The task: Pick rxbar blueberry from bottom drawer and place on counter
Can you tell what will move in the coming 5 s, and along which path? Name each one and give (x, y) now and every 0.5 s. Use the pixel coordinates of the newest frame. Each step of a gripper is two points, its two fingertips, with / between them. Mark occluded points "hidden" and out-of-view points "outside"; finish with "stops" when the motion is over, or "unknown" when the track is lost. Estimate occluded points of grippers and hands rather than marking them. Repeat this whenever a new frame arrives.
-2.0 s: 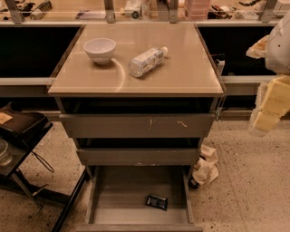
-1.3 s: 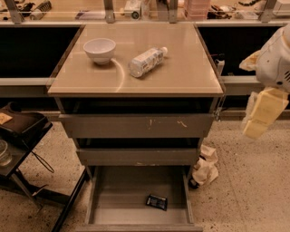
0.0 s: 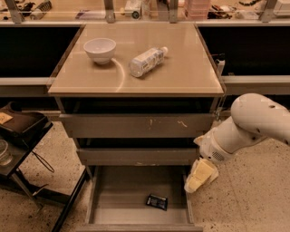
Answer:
robot gripper: (188, 190)/(195, 141) (185, 188)/(191, 142) (176, 178)/(186, 137) (169, 167)/(183, 130) (163, 178)/(174, 143) (158, 190)/(166, 158) (158, 193)/(165, 161) (155, 194)/(167, 167) (152, 195)/(168, 171) (151, 196)/(167, 172) (151, 192)/(167, 170)

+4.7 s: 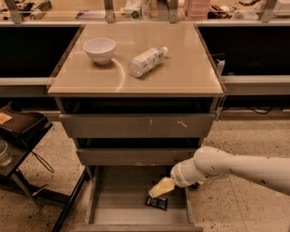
robot gripper: (151, 195)/(167, 172) (151, 191)/(168, 169) (150, 192)/(166, 170) (150, 194)/(166, 173) (147, 194)/(164, 176) (144, 196)/(161, 180) (142, 201)/(159, 185) (144, 200)/(160, 182) (144, 202)/(159, 184) (142, 211)/(156, 193) (143, 212)/(156, 193)

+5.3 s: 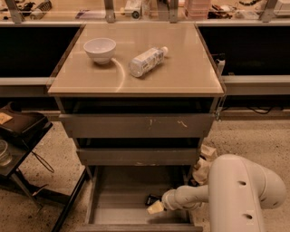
dark blue rxbar: (157, 202) (157, 202) (157, 202) (157, 202) (157, 202) (157, 202) (157, 203) (159, 201) (170, 188) (176, 188) (182, 188)
robot gripper: (149, 212)/(162, 193) (148, 211)/(162, 193) (147, 213)/(161, 195) (147, 213)/(160, 198) (150, 207)/(159, 199) (153, 205)/(159, 201) (153, 205)/(158, 202) (158, 198)/(162, 196) (169, 184)/(173, 182) (175, 185)/(180, 183) (181, 185)/(187, 183)

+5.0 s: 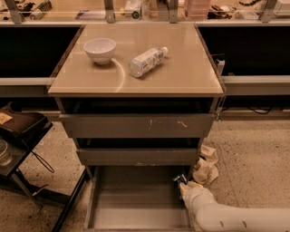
dark blue rxbar: (182, 188) (184, 183) (179, 161) (173, 138) (173, 118) (174, 99) (181, 71) (171, 53) (165, 62) (158, 71) (156, 74)
clear plastic bottle: (148, 62) (148, 62) (148, 62) (148, 62) (148, 62) (148, 62) (148, 62) (147, 61) (146, 58) (145, 55) (145, 54)
robot gripper: (181, 185)/(187, 183) (182, 179)/(188, 177) (177, 157)/(184, 155) (171, 134)/(179, 131) (172, 115)/(180, 112) (172, 96)/(181, 93) (180, 68)/(188, 65) (172, 50)/(179, 48) (166, 59)/(172, 57) (160, 68)/(165, 65) (158, 71)/(163, 68)

